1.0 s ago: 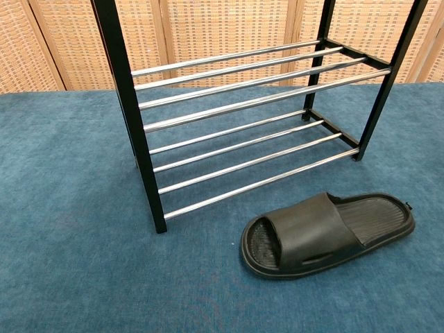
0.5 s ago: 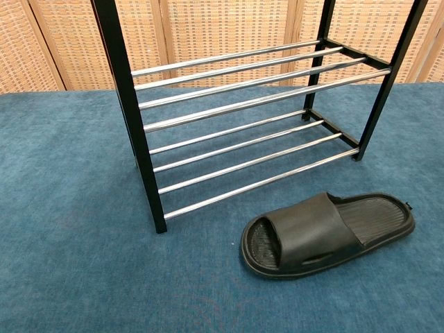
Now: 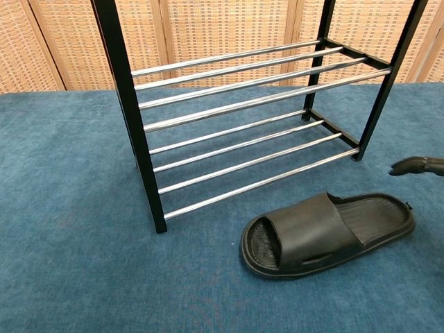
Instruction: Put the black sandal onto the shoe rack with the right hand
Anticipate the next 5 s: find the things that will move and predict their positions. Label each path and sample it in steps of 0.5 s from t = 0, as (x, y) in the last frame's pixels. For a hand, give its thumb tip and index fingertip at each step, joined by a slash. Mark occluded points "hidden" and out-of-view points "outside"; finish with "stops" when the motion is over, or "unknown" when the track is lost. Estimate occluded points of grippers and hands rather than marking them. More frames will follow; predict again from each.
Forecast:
black sandal: (326, 235) (326, 235) (326, 235) (330, 233) (339, 209) (332, 164) (294, 153) (287, 133) (284, 124) (291, 117) (280, 123)
five-fingered robot hand: (443, 246)/(389, 173) (401, 253)/(343, 180) (388, 253)/(334, 187) (397, 246)/(355, 195) (407, 231)/(371, 178) (387, 200)/(373, 148) (331, 192)/(342, 148) (309, 169)/(333, 132) (302, 160)/(330, 126) (306, 151)/(337, 121) (295, 157)/(326, 125)

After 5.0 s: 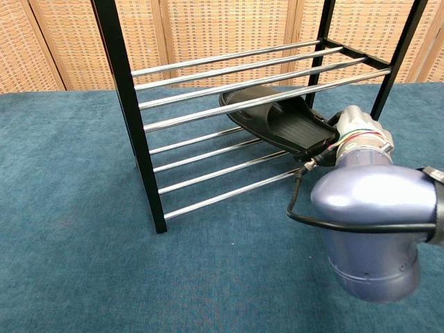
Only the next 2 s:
black sandal: (280, 123) (275, 138) stops
five-fingered robot hand: (295, 157)/(326, 125) (287, 157)/(328, 115) (294, 160)/(334, 117) (321, 164)/(354, 117) (383, 182)/(382, 133)

